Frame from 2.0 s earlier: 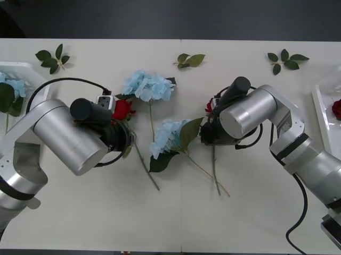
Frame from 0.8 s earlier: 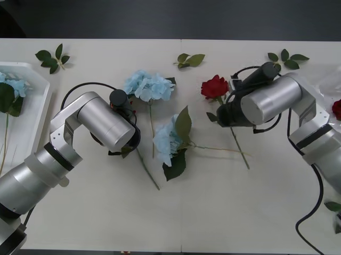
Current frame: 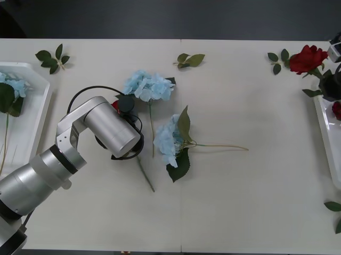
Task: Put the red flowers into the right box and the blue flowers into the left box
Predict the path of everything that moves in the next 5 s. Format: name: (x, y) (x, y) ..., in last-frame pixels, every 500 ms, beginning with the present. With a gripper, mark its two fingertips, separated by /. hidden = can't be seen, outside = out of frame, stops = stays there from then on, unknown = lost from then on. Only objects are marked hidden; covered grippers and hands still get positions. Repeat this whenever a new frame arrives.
red rose: (129, 138) (125, 140) (129, 132) (115, 117) (131, 94) (151, 66) (163, 56) (162, 57) (162, 57) (162, 56) (165, 55)
robot's left gripper: (136, 144)/(118, 142) (128, 143)/(127, 143) (132, 130)/(131, 129) (114, 121)/(113, 121) (139, 98)/(139, 98) (156, 64)/(155, 64) (167, 52)/(167, 51) stops
robot's right gripper: (331, 91)/(332, 91) outside outside outside outside (305, 107)/(321, 102) (271, 116)/(269, 107) (208, 128)/(204, 115) (137, 123)/(142, 113) (126, 109)/(129, 106) (129, 108)/(129, 107)

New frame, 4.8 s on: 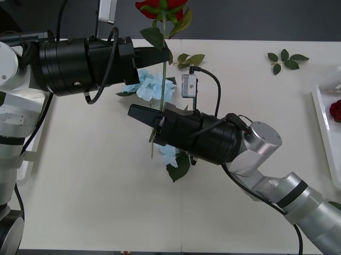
red rose: (163, 56) (169, 54) (217, 43) (291, 46) (332, 46) hidden hidden hidden hidden hidden hidden
blue hydrangea: (150, 103) (150, 103) (150, 103) (150, 103) (150, 103) (150, 103) (150, 103) (150, 103) (150, 103) (151, 103) (142, 94)
robot's left gripper: (167, 52)/(167, 52) (170, 55)/(165, 50) (172, 57)/(163, 49) (160, 82)/(143, 67) (146, 97)/(122, 95) (141, 106)/(114, 107) (144, 113)/(117, 114) (149, 120)/(121, 118) (164, 115)/(137, 113) (162, 120)/(137, 118) (151, 119)/(148, 119)
robot's right gripper: (128, 107)/(128, 107) (137, 109)/(137, 108) (187, 97)/(187, 97) (279, 98)/(279, 98) outside outside outside outside outside (313, 123)/(324, 95) (279, 137)/(286, 104)

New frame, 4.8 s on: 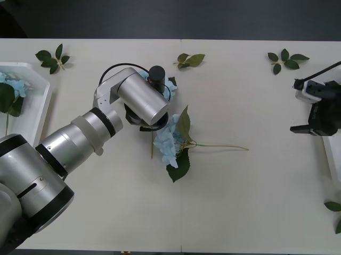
blue hydrangea: (152, 103) (128, 81) (105, 58) (47, 47) (9, 52) (3, 79) (7, 101) (13, 111) (16, 113) stops
blue hydrangea with large leaves: (188, 144) (188, 144) (188, 144) (188, 144) (188, 144) (188, 144) (189, 141) (190, 123) (178, 87) (152, 52) (143, 34)
robot's left gripper: (156, 120)/(144, 119) (146, 111)/(146, 111) (102, 80)/(102, 80) (25, 76)/(25, 76) outside outside outside outside (13, 118)/outside (47, 111)/(47, 99) (91, 113)/(98, 106)
robot's right gripper: (292, 128)/(301, 96) (249, 157)/(256, 125) (215, 156)/(224, 127) (212, 160)/(222, 133) (205, 162)/(215, 137) (205, 155)/(209, 144) (208, 149)/(208, 148) (208, 143)/(208, 142) (194, 111)/(194, 111) (158, 84)/(158, 84) (146, 58)/(146, 58)

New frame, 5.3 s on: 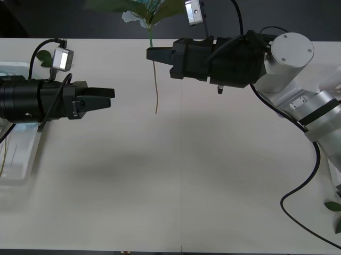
blue hydrangea with large leaves: (146, 27) (149, 26) (150, 25) (150, 25) (144, 24) (105, 18) (42, 18) (9, 29) hidden hidden hidden
robot's left gripper: (110, 100)/(115, 93) (145, 94)/(146, 87) (160, 98)/(159, 94) (167, 94)/(167, 94) (167, 94)/(167, 94) (117, 83)/(117, 83) (41, 86)/(41, 86) outside outside outside outside
robot's right gripper: (146, 51)/(146, 51) (145, 48)/(145, 48) (146, 48)/(146, 48) (145, 48)/(146, 48) (144, 52)/(152, 50) (146, 59)/(157, 51) (181, 89)/(182, 68) (186, 97)/(185, 76) stops

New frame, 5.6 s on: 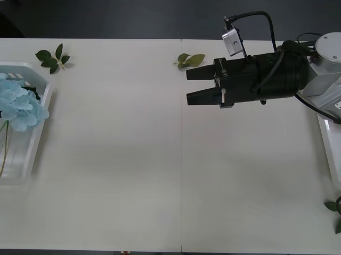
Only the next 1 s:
robot's left gripper: outside (26, 126)/(24, 106) (66, 114)/(72, 85)

